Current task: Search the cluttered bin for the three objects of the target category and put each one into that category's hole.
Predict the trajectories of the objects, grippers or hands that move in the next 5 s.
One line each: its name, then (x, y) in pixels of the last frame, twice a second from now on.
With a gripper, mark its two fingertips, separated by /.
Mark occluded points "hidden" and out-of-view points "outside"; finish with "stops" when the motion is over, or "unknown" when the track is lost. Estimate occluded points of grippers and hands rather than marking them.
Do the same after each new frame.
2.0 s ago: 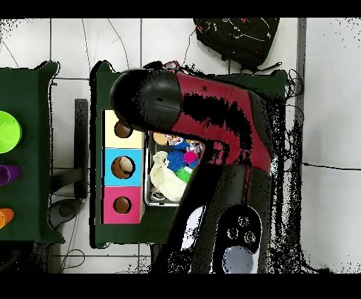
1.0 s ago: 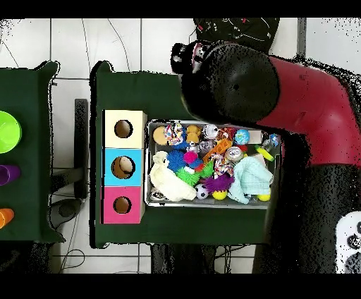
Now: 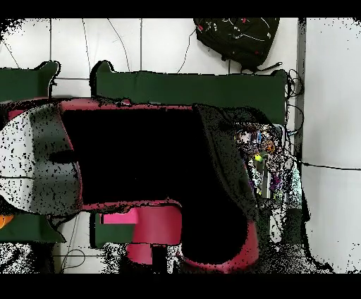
gripper: (107, 106)/(128, 103) (80, 140)/(104, 135) (99, 157)/(121, 154) (113, 154)/(132, 152) (128, 153)/(145, 151) (141, 151)/(158, 151) (152, 151)/(168, 151) (162, 143)/(177, 144) (168, 126)/(182, 126) (161, 113)/(176, 113) (160, 113)/(174, 112)

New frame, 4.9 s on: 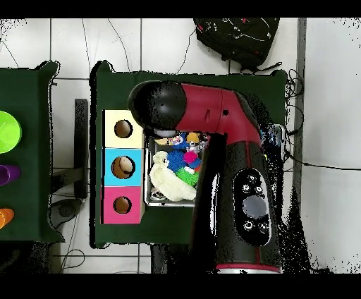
gripper: (160, 114)/(174, 113) (160, 112)/(173, 111) (159, 110)/(171, 110) (157, 111)/(170, 110) (155, 112)/(167, 111) (150, 122)/(161, 122) (149, 126)/(161, 125) (152, 128)/(163, 128) (155, 131)/(166, 131) (170, 138)/(181, 139) (178, 140)/(189, 141)

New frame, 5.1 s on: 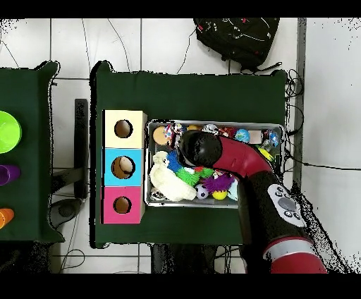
gripper: (177, 140)/(189, 141) (174, 140)/(185, 141) (174, 140)/(185, 141) (175, 138)/(186, 139) (176, 134)/(187, 135) (176, 134)/(187, 135) (174, 138)/(184, 138) (174, 138)/(180, 138) (172, 137)/(172, 137) stops

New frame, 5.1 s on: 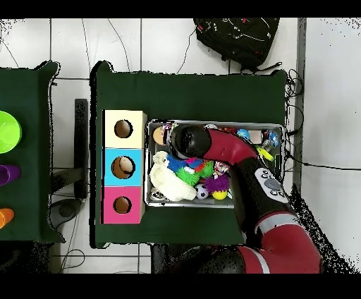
multicoloured rope ball: (173, 133) (172, 126) (173, 118) (172, 117) (168, 118) (164, 117) (162, 114) hidden hidden hidden hidden
gripper: (174, 136)/(174, 136) (176, 129)/(176, 129) (177, 122)/(177, 122) (178, 120)/(178, 120) (173, 123)/(173, 123) (169, 121)/(169, 121) (167, 118)/(167, 118) (154, 119)/(154, 119) (146, 114)/(146, 114) (146, 109)/(146, 109) (145, 110)/(145, 110)

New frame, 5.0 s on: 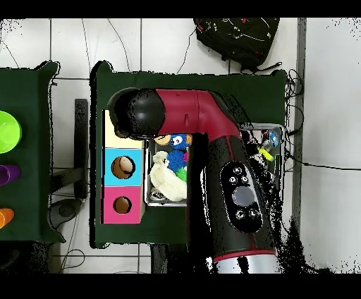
gripper: (145, 109)/(145, 109) (138, 111)/(138, 111) (135, 109)/(135, 109) (131, 104)/(131, 104) (124, 107)/(124, 107) (121, 109)/(121, 109) (117, 109)/(117, 109) (112, 111)/(112, 111) (110, 114)/(110, 114) (108, 114)/(108, 114) (110, 110)/(110, 110)

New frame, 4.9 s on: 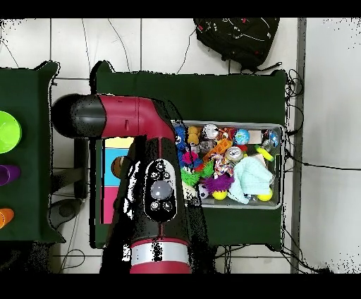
multicoloured rope ball: hidden (104, 105) (101, 107) (102, 109) (103, 111) (105, 113) (106, 116) (107, 119) (109, 121) (114, 118) (116, 116)
gripper: (110, 110)/(110, 110) (108, 110)/(108, 110) (103, 112)/(103, 112) (105, 115)/(105, 115) (107, 118)/(107, 118) (108, 119)/(108, 119) (110, 122)/(110, 122) (111, 125)/(111, 125) (114, 127)/(114, 127) (119, 124)/(119, 124) (121, 122)/(121, 122)

